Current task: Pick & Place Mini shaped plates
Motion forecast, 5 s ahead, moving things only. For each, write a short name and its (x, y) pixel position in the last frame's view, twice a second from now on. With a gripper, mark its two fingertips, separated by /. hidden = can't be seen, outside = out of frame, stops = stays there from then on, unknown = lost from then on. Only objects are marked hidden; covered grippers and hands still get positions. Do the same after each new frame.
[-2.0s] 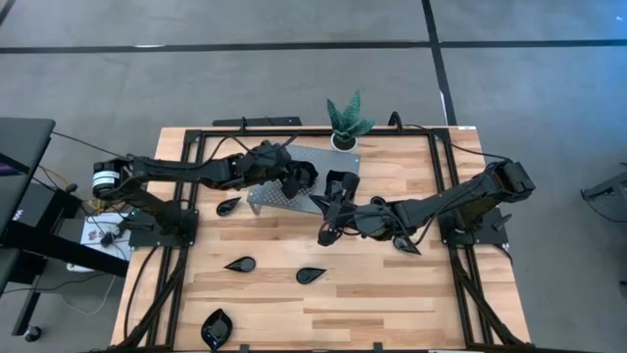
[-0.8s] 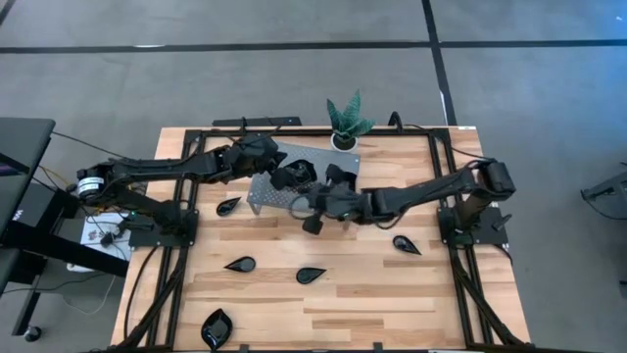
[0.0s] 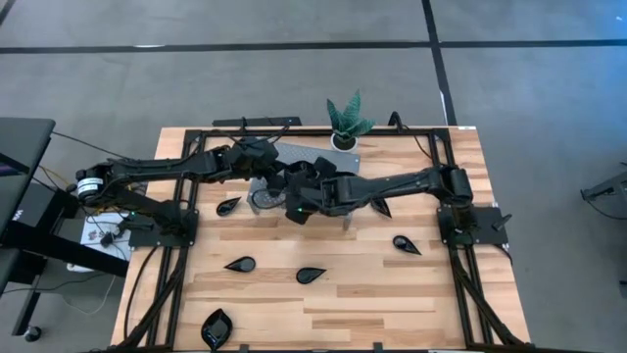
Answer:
robot's left gripper: (287, 166)/(287, 166) (289, 173)/(289, 173) (291, 178)/(292, 178) (296, 184)/(296, 186) (296, 182)/(296, 191) (295, 180)/(296, 188) (303, 180)/(304, 190) (303, 176)/(304, 179) (293, 169)/(293, 170) (295, 165)/(295, 165) (300, 165)/(300, 165)
robot's right gripper: (299, 183)/(299, 183) (304, 172)/(304, 172) (301, 168)/(301, 168) (321, 168)/(321, 168) (324, 191)/(324, 191) stops

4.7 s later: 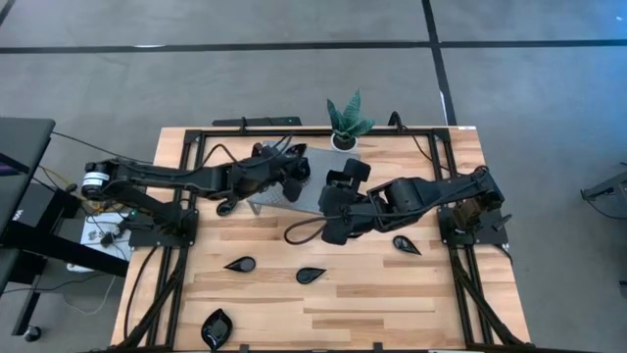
robot's left gripper: (299, 161)/(299, 161) (301, 167)/(301, 168) (296, 158)/(301, 162) (282, 150)/(282, 150) (292, 168)/(292, 168) (296, 176)/(296, 176) (298, 184)/(298, 184) (275, 234)/(275, 237) (259, 262)/(257, 268) (221, 297)/(223, 300) (203, 304)/(205, 308)
robot's right gripper: (324, 192)/(324, 192) (325, 192)/(325, 192) (326, 193)/(326, 193) (327, 195)/(327, 195) (327, 195)/(327, 195) (327, 195)/(327, 195) (327, 197)/(327, 197) (334, 224)/(334, 224) (352, 261)/(352, 261) (333, 274)/(333, 274) (330, 266)/(330, 266)

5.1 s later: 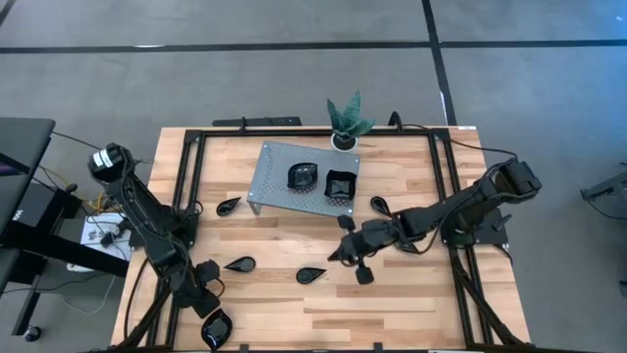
black leaf-shaped bowl: (217, 329) (218, 338) (219, 347) (220, 348) (220, 348) (220, 348) (225, 348) (248, 333) (280, 204) (294, 177) (298, 176)
robot's left gripper: (203, 305)/(205, 308) (210, 315)/(213, 318) (208, 320)/(211, 324) (224, 325)/(223, 330) (221, 335)/(220, 343) (219, 335)/(218, 343) (219, 336)/(218, 341) (242, 322)/(242, 322) (275, 192)/(275, 192) (284, 177)/(284, 177) (289, 171)/(290, 172)

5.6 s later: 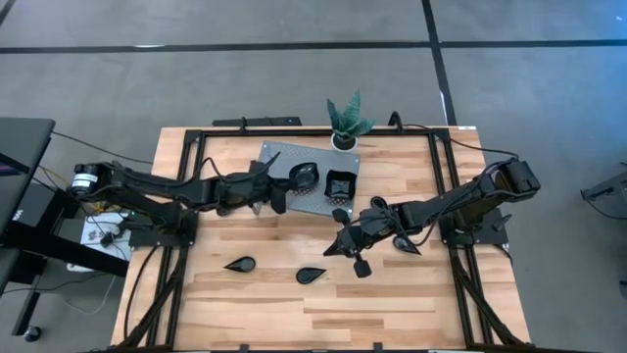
black teardrop dish: (310, 276) (310, 276) (310, 276) (310, 276) (310, 276) (310, 276) (310, 276) (310, 275) (310, 274) (307, 273) (300, 263)
robot's left gripper: (293, 181)/(295, 183) (289, 240)/(288, 244) (263, 278)/(262, 284) (269, 271)/(269, 277) (270, 267)/(270, 274) (270, 267)/(270, 274) (273, 261)/(273, 268) (274, 257)/(274, 264) (274, 257)/(274, 264) (274, 258)/(274, 265) (262, 264)/(260, 271)
robot's right gripper: (324, 255)/(324, 255) (320, 252)/(320, 252) (322, 264)/(320, 258) (323, 269)/(321, 262) (310, 284)/(308, 278) (326, 287)/(326, 281) (317, 302)/(317, 295) (310, 289)/(309, 283) (311, 282)/(310, 276) (309, 276)/(309, 276) (299, 272)/(299, 272)

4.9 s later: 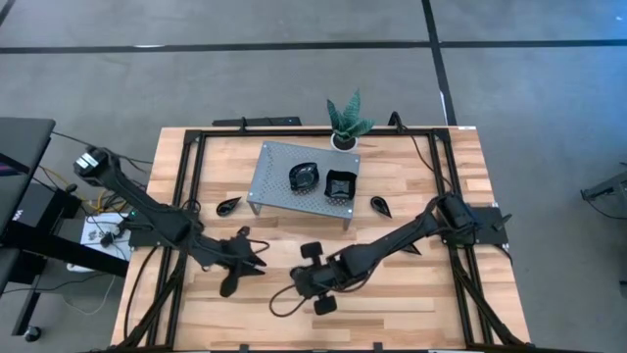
black teardrop dish: (304, 273) (287, 227) (270, 181) stops
robot's left gripper: (267, 267)/(266, 273) (248, 252)/(244, 259) (251, 255)/(248, 262) (254, 258)/(252, 266) (254, 258)/(252, 265) (255, 256)/(252, 264) (256, 252)/(254, 259) (262, 254)/(261, 261) stops
robot's right gripper: (304, 281)/(304, 280) (274, 221)/(274, 221) (274, 187)/(274, 187) (276, 193)/(276, 193) (275, 187)/(274, 185) (273, 195)/(271, 191) (291, 226)/(288, 222) (337, 257)/(336, 255) (368, 233)/(368, 230) (400, 245)/(401, 242) (394, 251)/(397, 245)

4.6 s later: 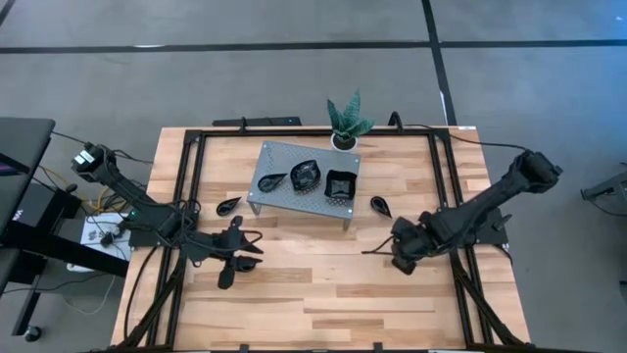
black teardrop dish: hidden hidden hidden hidden (326, 285) (306, 252) (273, 195) (270, 184) (270, 180) stops
robot's right gripper: (405, 246)/(406, 244) (393, 252)/(397, 246) (398, 251)/(401, 245) (401, 257)/(401, 256) (354, 293)/(354, 293) (298, 270)/(298, 269) (277, 206)/(277, 206) (273, 190)/(273, 190) (273, 185)/(273, 184) (274, 192)/(271, 188) (287, 227)/(285, 222)

